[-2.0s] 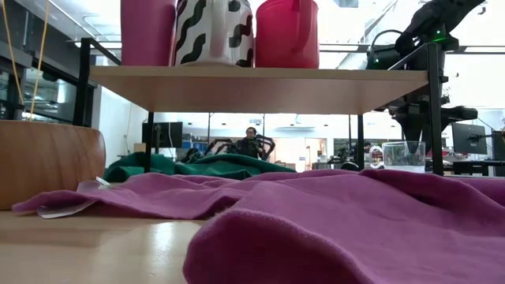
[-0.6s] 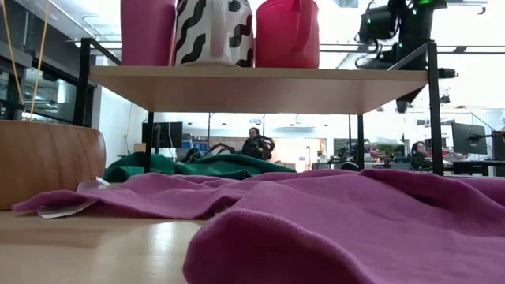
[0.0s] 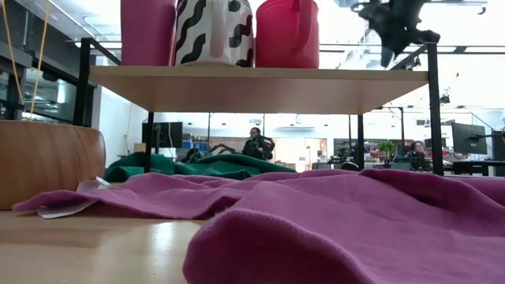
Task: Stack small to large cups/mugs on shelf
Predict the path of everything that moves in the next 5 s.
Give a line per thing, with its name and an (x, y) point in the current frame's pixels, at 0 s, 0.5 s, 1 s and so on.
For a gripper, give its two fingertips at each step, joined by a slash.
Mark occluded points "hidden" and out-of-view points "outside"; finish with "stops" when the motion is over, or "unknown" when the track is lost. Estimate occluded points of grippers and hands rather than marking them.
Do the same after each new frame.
clear glass cup: (378, 69) (361, 60) (353, 58) (347, 57) (346, 60) (345, 62) (344, 64) (342, 63) (340, 63) stops
robot's right gripper: (384, 70)/(384, 70) (371, 55)/(371, 55) (358, 58)/(358, 58) (357, 58)/(357, 58) (354, 69)/(354, 69) (354, 70)/(354, 70) (354, 69)/(354, 69) (351, 68)/(351, 69) (345, 66)/(349, 69) (332, 65)/(335, 67) outside

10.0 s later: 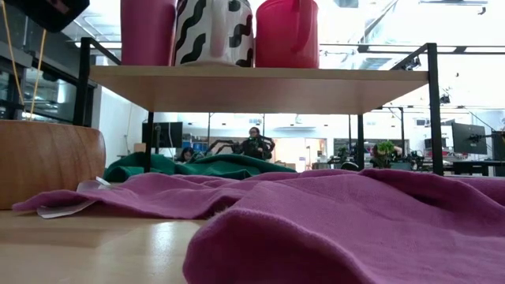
wooden cup: (41, 165) (41, 165) (41, 165) (41, 165) (41, 165) (41, 165) (41, 165) (39, 165) (32, 163) (37, 139) (65, 115)
robot's left gripper: outside outside (13, 35)/outside (22, 41)/outside outside (15, 73)/outside (4, 90)/outside outside outside outside outside

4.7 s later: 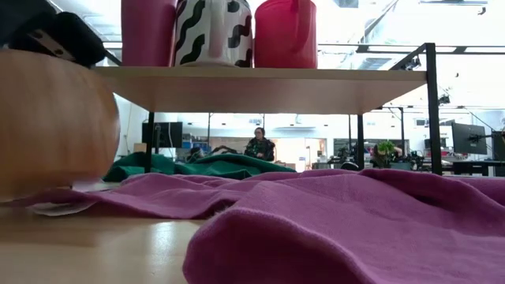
wooden cup: (43, 124) (79, 109) (146, 98) (182, 101) (196, 110) (194, 103) (162, 141) (142, 163) stops
robot's left gripper: outside outside (111, 12)/(107, 9) (167, 9)/(164, 6) (172, 12)/(164, 3) outside (182, 11)/outside outside outside outside outside

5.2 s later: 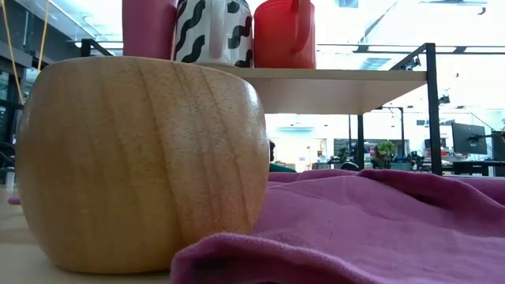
robot's right gripper: outside outside outside outside outside outside outside outside (195, 12)/(199, 36) outside outside/(210, 25)

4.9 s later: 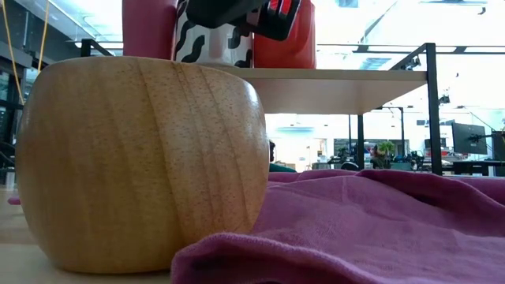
wooden cup: (142, 163) (142, 163) (144, 163) (160, 163) (183, 163) (207, 163) (197, 114) (179, 52) (164, 2) hidden hidden
robot's right gripper: outside/(211, 24) (217, 41)/(220, 73) (220, 47)/(221, 77) (223, 71)/(223, 96) (240, 94)/(236, 118) (240, 103)/(239, 105) (184, 17)/(184, 18) outside outside outside outside

